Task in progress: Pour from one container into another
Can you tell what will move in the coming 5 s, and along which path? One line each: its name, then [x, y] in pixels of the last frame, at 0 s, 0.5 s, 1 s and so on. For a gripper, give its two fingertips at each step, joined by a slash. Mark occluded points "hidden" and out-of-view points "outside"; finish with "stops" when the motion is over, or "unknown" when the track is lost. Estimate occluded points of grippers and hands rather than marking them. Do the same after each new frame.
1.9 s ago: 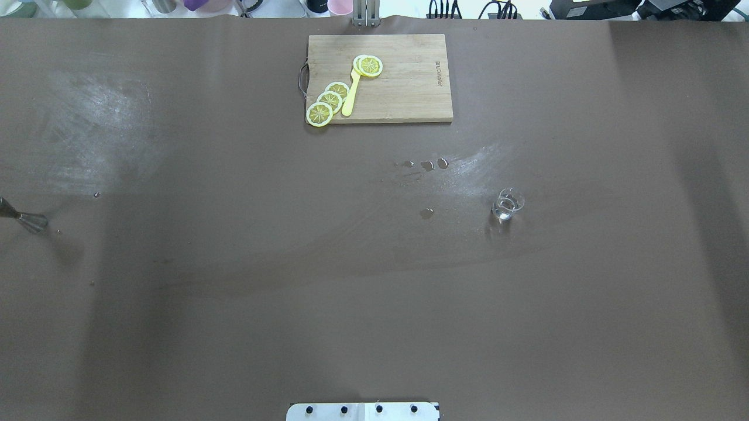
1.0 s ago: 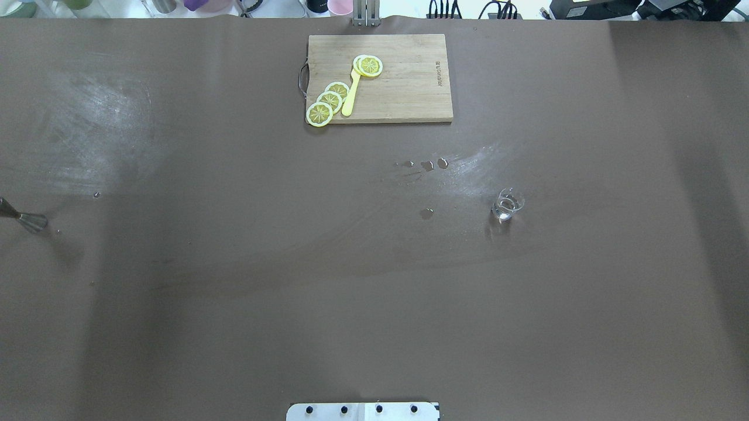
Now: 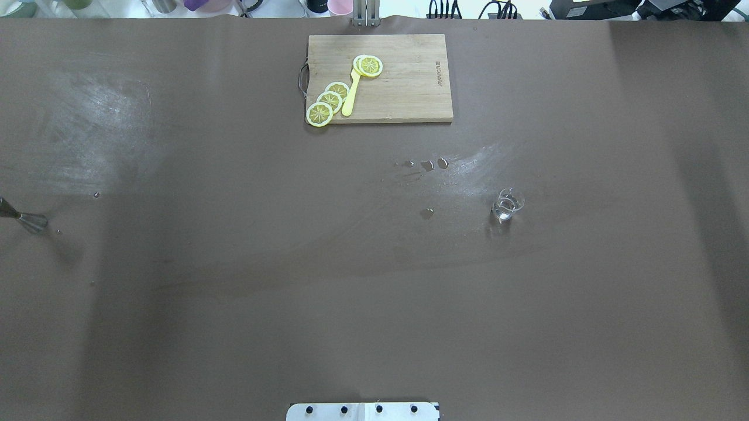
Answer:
robot's right gripper: outside outside outside outside outside outside outside outside outside outside [724, 108]/outside

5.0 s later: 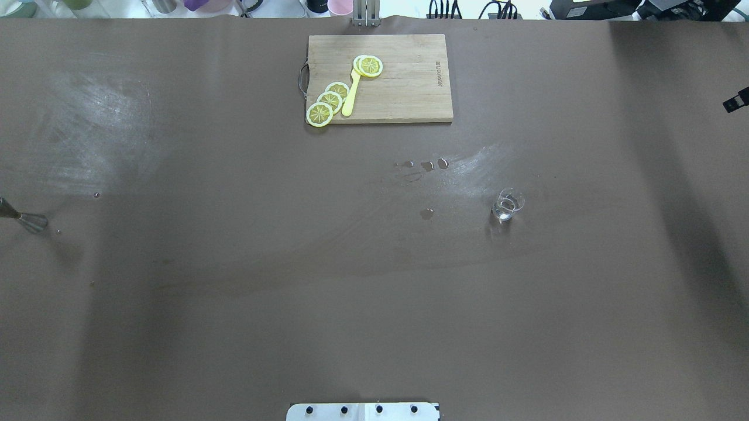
robot's right gripper: [728, 108]/outside [687, 116]/[712, 96] [660, 125]/[678, 98] [627, 149]/[639, 119] [612, 158]/[619, 123] [596, 167]/[597, 129] [572, 186]/[569, 146] [545, 200]/[541, 161] [523, 211]/[520, 172] [517, 217]/[513, 178] [511, 223]/[507, 185]

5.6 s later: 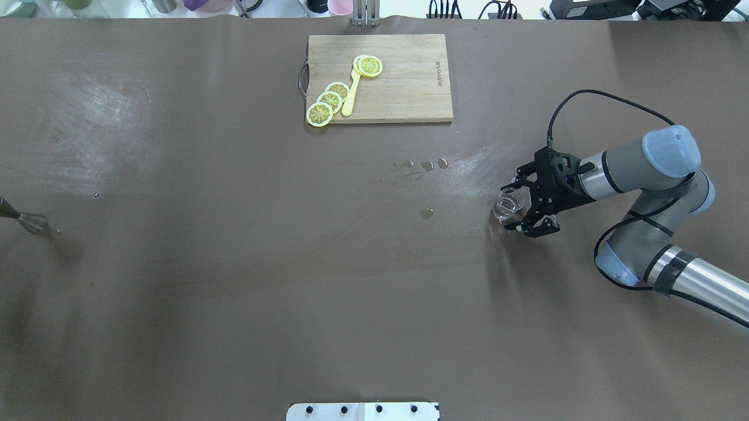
small clear glass measuring cup: [507, 206] [507, 206] [520, 188] [535, 168] [544, 153] [550, 142] [555, 135] [559, 134] [562, 133] [566, 132] [569, 131]
robot's left gripper: outside outside outside outside outside outside outside outside outside outside/[7, 245] outside/[30, 228]
robot's right gripper: [506, 227]/[502, 192] [504, 220]/[502, 197] [509, 211]/[507, 191] [526, 185]/[526, 164] [545, 165]/[544, 143] [547, 156]/[546, 134] [549, 147]/[547, 124] [551, 146]/[548, 123] [554, 150]/[551, 128] [559, 148]/[556, 126] [563, 149]/[560, 126]

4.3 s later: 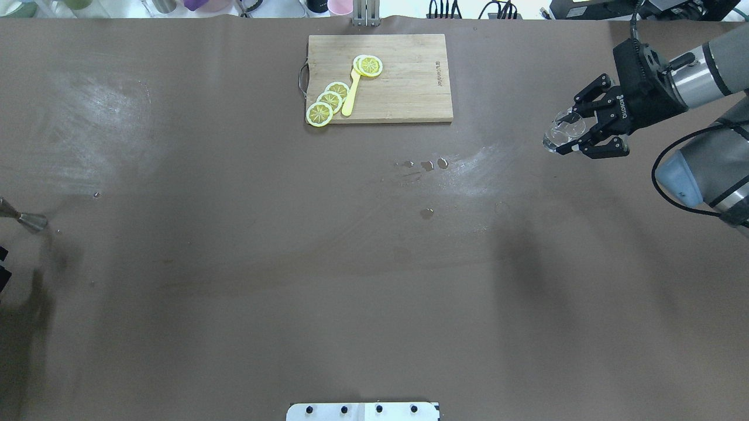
small clear glass measuring cup: [564, 132] [568, 132] [571, 131] [569, 130] [570, 130] [570, 131] [567, 130] [562, 129] [549, 128] [531, 129] [514, 131]
steel double-cone jigger: [22, 216] [22, 216] [22, 216] [22, 216] [22, 216] [28, 211] [59, 194] [140, 174] [215, 151] [269, 127] [324, 102]
robot's left gripper: outside/[2, 250] outside/[20, 237] outside/[36, 219] outside/[36, 207] [11, 205]/[22, 203] [18, 202]/[29, 200] [68, 186]/[78, 185] [157, 167]/[167, 168] [229, 139]/[240, 141] [286, 94]/[297, 96] [332, 80]/[343, 84]
robot's right gripper: [556, 151]/[553, 128] [561, 148]/[558, 125] [564, 149]/[561, 126] [562, 147]/[560, 125] [563, 148]/[561, 126] [562, 147]/[560, 126] [561, 147]/[558, 125] [558, 146]/[556, 124] [543, 145]/[541, 124] [522, 146]/[520, 124] [500, 145]/[499, 122]

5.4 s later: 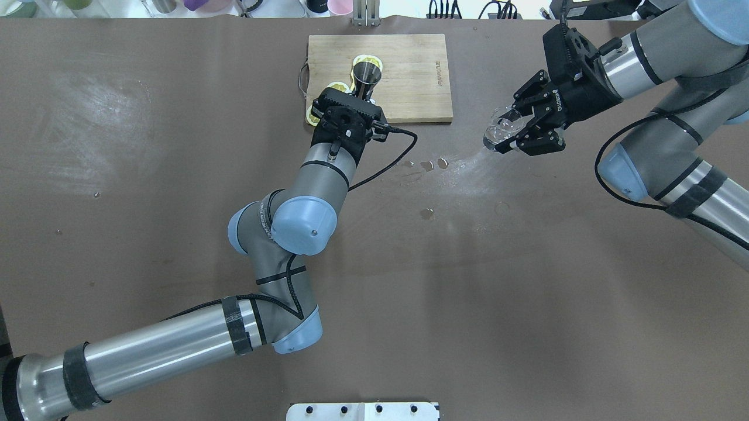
small clear glass measuring cup: [501, 132] [497, 104] [488, 75] [467, 61] [439, 55] [423, 53] [408, 56] [407, 57] [410, 57] hidden hidden
steel double-cone jigger: [365, 84] [365, 92] [366, 92] [367, 92] [368, 92] [370, 95] stops
robot's left gripper: [359, 87]/[369, 91] [357, 96]/[367, 99] [357, 96]/[368, 99] [359, 96]/[370, 99] [362, 96]/[373, 98] [363, 98]/[374, 100] stops
robot's right gripper: [496, 149]/[494, 127] [491, 126]/[490, 104] [486, 97]/[485, 74] [465, 80]/[461, 56] [439, 78]/[434, 55] [428, 77]/[424, 54] [416, 79]/[413, 57] [416, 81]/[415, 59] [413, 93]/[411, 71] [420, 98]/[419, 76] [422, 92]/[420, 70]

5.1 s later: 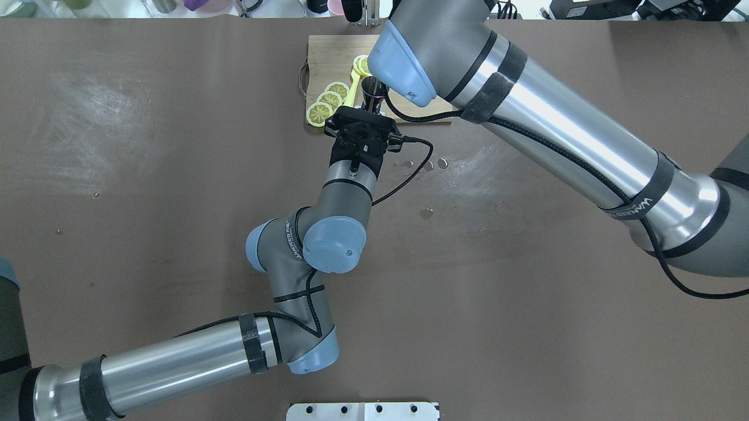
steel double-cone jigger: [373, 96] [373, 96] hidden hidden hidden hidden hidden hidden [362, 98] [321, 80] [280, 62]
robot's left gripper: [367, 100]/[377, 103] [367, 101]/[377, 103] [365, 101]/[376, 104] [365, 101]/[376, 104] [365, 101]/[375, 104] [365, 100]/[375, 103] [371, 101]/[382, 104] [371, 102]/[382, 105] [368, 103]/[379, 106] [352, 96]/[362, 100] [286, 55]/[297, 59]
robot's right gripper: [420, 91]/[419, 69] [415, 91]/[413, 69] [418, 97]/[414, 76] [416, 96]/[412, 76] [418, 92]/[413, 73] [414, 89]/[409, 70] [410, 88]/[405, 69] [408, 88]/[403, 69] [402, 83]/[397, 64] [434, 58]/[428, 38] [473, 51]/[465, 31]

